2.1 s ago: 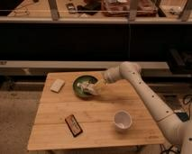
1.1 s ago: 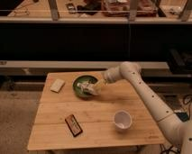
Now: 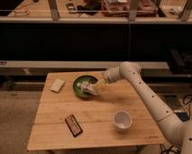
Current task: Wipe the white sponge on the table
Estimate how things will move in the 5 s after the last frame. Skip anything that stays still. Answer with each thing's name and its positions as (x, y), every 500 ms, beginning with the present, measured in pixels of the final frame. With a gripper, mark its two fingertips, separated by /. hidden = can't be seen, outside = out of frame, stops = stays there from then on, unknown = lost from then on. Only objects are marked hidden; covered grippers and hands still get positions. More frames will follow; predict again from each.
robot's right gripper: (100, 75)/(92, 87) (97, 73)/(91, 86) (77, 71)/(78, 90) (74, 71)/(77, 91) (70, 67)/(73, 85) (69, 66)/(69, 83) (74, 67)/(70, 82) (74, 64)/(61, 74) (70, 62)/(54, 69) (69, 62)/(53, 69) (70, 65)/(52, 70)

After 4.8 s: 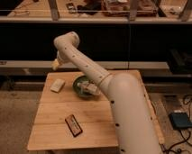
white sponge: (57, 86) (57, 86) (57, 86) (57, 86) (57, 86) (57, 86) (57, 86) (57, 86) (58, 87) (57, 94) (55, 102)
robot's right gripper: (70, 63)/(53, 70) (66, 69)/(47, 70) (65, 73)/(45, 73) (63, 82)/(44, 82) (62, 82)/(44, 82) (62, 82)/(44, 81) (64, 84)/(46, 85) (61, 86)/(50, 88) (56, 88)/(55, 88) (54, 94)/(53, 94) (52, 104)/(51, 104)

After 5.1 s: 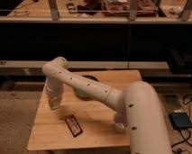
white sponge: (55, 104) (54, 113) (53, 123) (62, 128) (73, 121) (68, 111) (55, 116) (44, 131) (56, 129) (64, 122) (69, 116)
brown candy bar: (73, 126) (73, 126) (73, 126) (77, 126) (84, 126) (87, 124) stops
robot's right gripper: (52, 104)/(51, 104) (46, 114)/(45, 114) (48, 120)/(46, 120) (59, 129)/(57, 130) (75, 118)/(74, 119) (67, 109)/(66, 109) (51, 111)/(50, 112) (42, 129)/(40, 130) (58, 131)/(56, 132) (70, 122)/(69, 123) (68, 115)/(66, 115)

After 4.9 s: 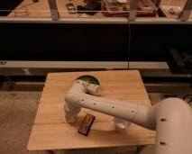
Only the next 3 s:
white sponge: (71, 117) (62, 111) (50, 113) (45, 121) (48, 130) (59, 133) (73, 121)
robot's right gripper: (69, 116)/(68, 116) (61, 110)/(59, 111) (46, 113)/(45, 113) (38, 119)/(37, 120) (45, 130)/(43, 131) (57, 131)/(55, 132) (71, 120)/(70, 120)

